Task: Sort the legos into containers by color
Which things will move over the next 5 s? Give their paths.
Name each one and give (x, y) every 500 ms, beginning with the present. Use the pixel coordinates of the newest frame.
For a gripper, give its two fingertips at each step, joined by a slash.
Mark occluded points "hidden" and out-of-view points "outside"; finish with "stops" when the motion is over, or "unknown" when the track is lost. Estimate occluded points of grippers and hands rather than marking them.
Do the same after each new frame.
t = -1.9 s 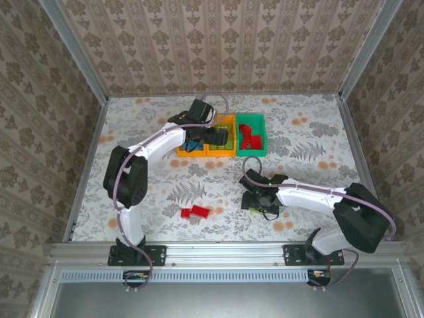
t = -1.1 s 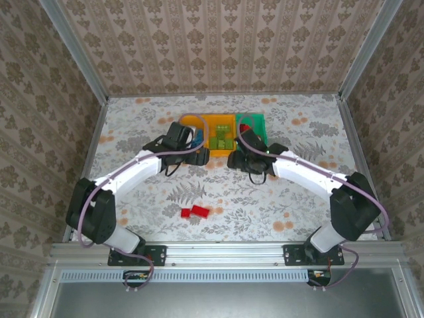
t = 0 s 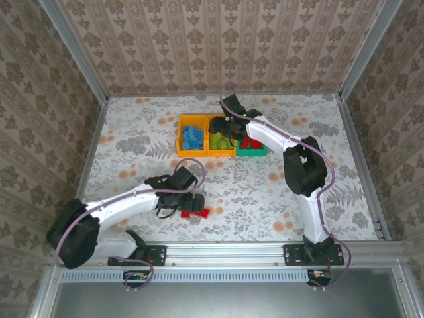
small square red lego: (185, 213) hidden hidden hidden hidden hidden hidden hidden hidden hidden (254, 142)
robot's left gripper: (176, 203)/(199, 205) (173, 212)/(191, 213) (173, 216)/(190, 216) (176, 214)/(189, 216) (178, 214)/(186, 215) (181, 211)/(188, 212) (192, 191)/(199, 192) (221, 144)/(227, 146) (244, 139)/(250, 140) (251, 130)/(257, 131) (247, 130)/(265, 131)
robot's right gripper: (214, 129)/(230, 134) (212, 129)/(229, 134) (212, 129)/(229, 133) (214, 132)/(232, 136) (218, 137)/(236, 141) (225, 141)/(243, 144) (241, 154)/(261, 157) (253, 183)/(273, 185) (253, 192)/(272, 194) stops

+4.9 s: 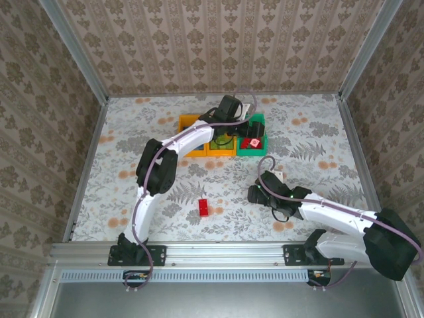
long red lego brick: (203, 207) hidden hidden hidden hidden hidden hidden (252, 137) stops
robot's left gripper: (247, 131)/(262, 132) (231, 128)/(251, 129) (176, 141)/(197, 138) (140, 158)/(162, 150) (139, 165)/(161, 157) (146, 171)/(168, 164) (146, 171)/(168, 165) (146, 172)/(168, 166) (135, 167)/(159, 162) (122, 162)/(147, 158) (126, 157)/(149, 157)
robot's right gripper: (253, 193)/(272, 195) (242, 199)/(262, 199) (196, 205)/(216, 201) (198, 212)/(212, 208) (214, 193)/(221, 191) (245, 136)/(253, 137) (248, 130)/(256, 131) (247, 131)/(266, 134) (290, 141)/(315, 143) (293, 147)/(316, 150) (286, 145)/(309, 146)

